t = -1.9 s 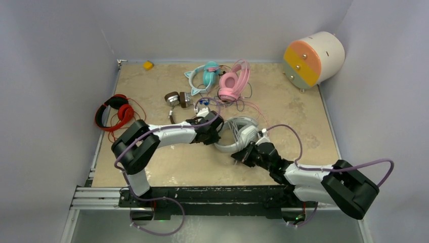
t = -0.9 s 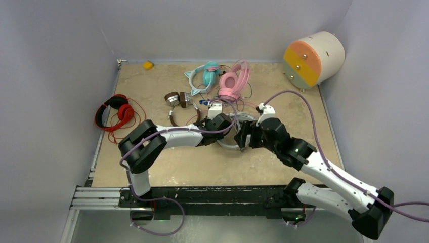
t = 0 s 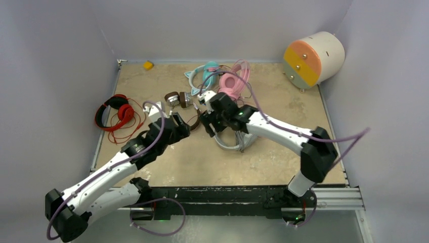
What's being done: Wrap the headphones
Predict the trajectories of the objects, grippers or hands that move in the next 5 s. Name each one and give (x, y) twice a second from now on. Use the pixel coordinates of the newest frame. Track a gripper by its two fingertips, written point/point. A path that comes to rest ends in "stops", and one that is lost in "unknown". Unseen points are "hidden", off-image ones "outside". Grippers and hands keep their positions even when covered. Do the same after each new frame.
white headphones: (237, 133) (237, 133) (245, 132) (280, 129) (292, 129) stops
pink headphones: (234, 81) (234, 81) (234, 81) (234, 81) (234, 81) (234, 81) (234, 81) (233, 81) (225, 83) (205, 95) (201, 87)
blue wired earbuds: hidden (204, 103) (204, 103) (204, 103) (204, 103) (204, 103) (204, 103) (204, 103) (204, 103) hidden (211, 119)
robot's left gripper: (173, 132)/(188, 126) (165, 140)/(180, 133) (165, 142)/(179, 135) (166, 143)/(180, 137) (168, 143)/(182, 137) (178, 139)/(194, 137) (173, 134)/(191, 133) (169, 132)/(187, 131) (168, 133)/(186, 131) (165, 135)/(184, 133) (168, 136)/(185, 134)
robot's right gripper: (208, 130)/(219, 120) (215, 134)/(227, 129) (223, 126)/(227, 126) (263, 114)/(267, 116) (282, 106)/(292, 113) (269, 97)/(287, 102) (252, 96)/(267, 96) (240, 80)/(255, 82) (225, 81)/(233, 81) (198, 92)/(201, 90) (204, 85)/(206, 83)

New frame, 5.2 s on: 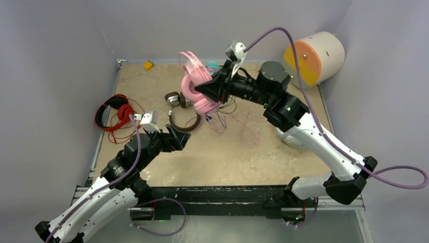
pink headphones: (199, 83) (220, 105) (251, 109) (260, 122) (261, 126) (263, 127) (264, 128) (264, 129) stops
brown and silver headphones: (183, 111) (183, 111) (183, 111) (183, 111) (183, 111) (173, 109) (160, 107) (155, 109) stops
blue wired earbuds: (211, 119) (224, 130) (235, 136) (235, 137) (235, 138) (234, 137) (225, 136) (219, 135) stops
robot's left gripper: (174, 134)/(190, 134) (172, 132)/(188, 132) (181, 136)/(198, 136) (201, 116)/(215, 117) (197, 105)/(212, 104) (190, 111)/(197, 110) (155, 105)/(158, 103) (171, 106)/(186, 99) (202, 125)/(211, 125) (201, 133)/(212, 130) (206, 128)/(217, 123)
robot's right gripper: (196, 85)/(198, 82) (210, 90)/(212, 88) (241, 108)/(244, 106) (253, 121)/(255, 120) (250, 126)/(253, 124) (254, 127)/(256, 125) (256, 127)/(259, 125) (253, 128)/(256, 126) (253, 129)/(256, 127) (255, 130)/(257, 128) (256, 132)/(259, 130)

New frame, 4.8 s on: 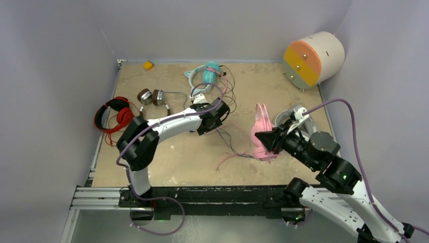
pink headphones: (265, 132) (265, 133) (265, 135) (266, 135) (267, 136) (261, 138) (244, 143) (233, 137) (225, 136) (221, 139) (216, 142)
blue wired earbuds: (219, 136) (219, 136) (216, 136) hidden (156, 100) (155, 106) (154, 111) stops
robot's left gripper: (203, 129)/(214, 124) (211, 127)/(221, 123) (211, 123)/(212, 123) (134, 60)/(134, 59) (149, 77)/(149, 77) (140, 96)/(149, 83) (175, 103)/(188, 96) (171, 125)/(185, 120) (166, 140)/(182, 130) (170, 144)/(184, 135) (173, 144)/(188, 137)
robot's right gripper: (255, 132)/(258, 130) (257, 133)/(260, 131) (257, 133)/(260, 131) (258, 135)/(261, 133) (257, 135)/(260, 133) (253, 135)/(256, 134) (232, 144)/(234, 142) (215, 136)/(217, 135) (201, 153)/(213, 142) (205, 151)/(219, 138) (210, 151)/(222, 141)

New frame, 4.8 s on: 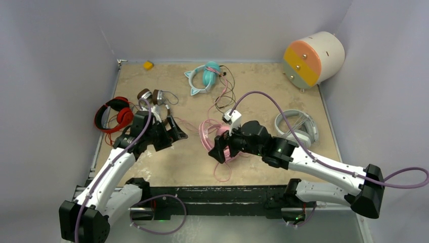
pink headphones: (219, 140) (211, 146) (204, 150) (203, 150) (204, 148) (205, 146) (205, 143) (205, 136) (197, 128) (193, 124) (192, 121)
robot's left gripper: (172, 144)/(187, 136) (173, 143)/(188, 136) (177, 149)/(190, 142) (175, 161)/(191, 155) (176, 161)/(191, 157) (184, 157)/(187, 156) (183, 149)/(184, 149) (180, 140)/(181, 140) (166, 129)/(168, 128) (166, 130)/(168, 129) (163, 126)/(165, 125)
robot's right gripper: (209, 152)/(223, 140) (194, 156)/(200, 150) (192, 155)/(203, 141) (210, 152)/(222, 137) (217, 152)/(231, 139) (218, 153)/(232, 139) (221, 153)/(235, 139) (226, 151)/(240, 139) (229, 149)/(245, 138) (230, 145)/(247, 137) (232, 146)/(247, 138)

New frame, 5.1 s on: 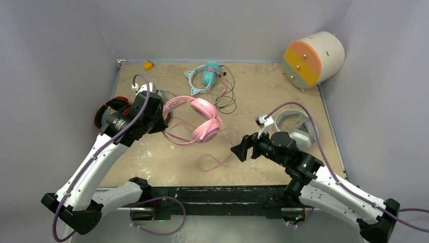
pink headphones: (192, 121) (200, 118) (195, 87) (191, 56) (191, 56) (195, 80) (192, 90) (189, 94) (188, 96) (191, 108) (195, 125)
robot's left gripper: (164, 124)/(165, 123) (174, 121)/(175, 120) (181, 112)/(183, 111) (178, 66)/(179, 65) (170, 71)/(171, 70) (175, 97)/(176, 97) (171, 99)/(172, 98) (165, 101)/(166, 100) (163, 98)/(164, 98) (172, 109)/(173, 109) (180, 121)/(181, 121)
robot's right gripper: (231, 148)/(246, 140) (225, 154)/(235, 142) (216, 152)/(222, 136) (209, 161)/(213, 149) (224, 160)/(228, 146) (229, 152)/(237, 136) (215, 147)/(226, 133) (214, 141)/(227, 130) (206, 138)/(216, 129) (206, 129)/(206, 129) (211, 130)/(211, 130)

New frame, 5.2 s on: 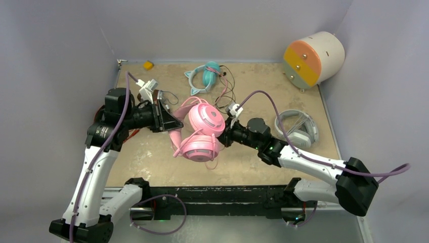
pink headphones: (196, 130) (193, 128) (195, 128) (201, 141) (207, 149) (202, 142) (201, 132) (199, 121) (197, 110) (196, 99) (196, 89)
robot's left gripper: (182, 124)/(183, 124) (174, 124)/(175, 124) (178, 126)/(179, 125) (184, 127)/(185, 127) (194, 141)/(195, 141) (176, 134)/(178, 134) (171, 124)/(173, 125) (171, 120)/(172, 120) (167, 112)/(169, 111) (169, 109)/(171, 108) (169, 96)/(170, 95)
robot's right gripper: (210, 133)/(210, 133) (236, 120)/(236, 120) (251, 124)/(251, 124) (227, 126)/(227, 126) (222, 110)/(222, 110) (227, 114)/(227, 114) (214, 126)/(215, 126) (202, 139)/(204, 137) (203, 150)/(206, 148) (214, 147)/(220, 141) (223, 136)/(236, 127)

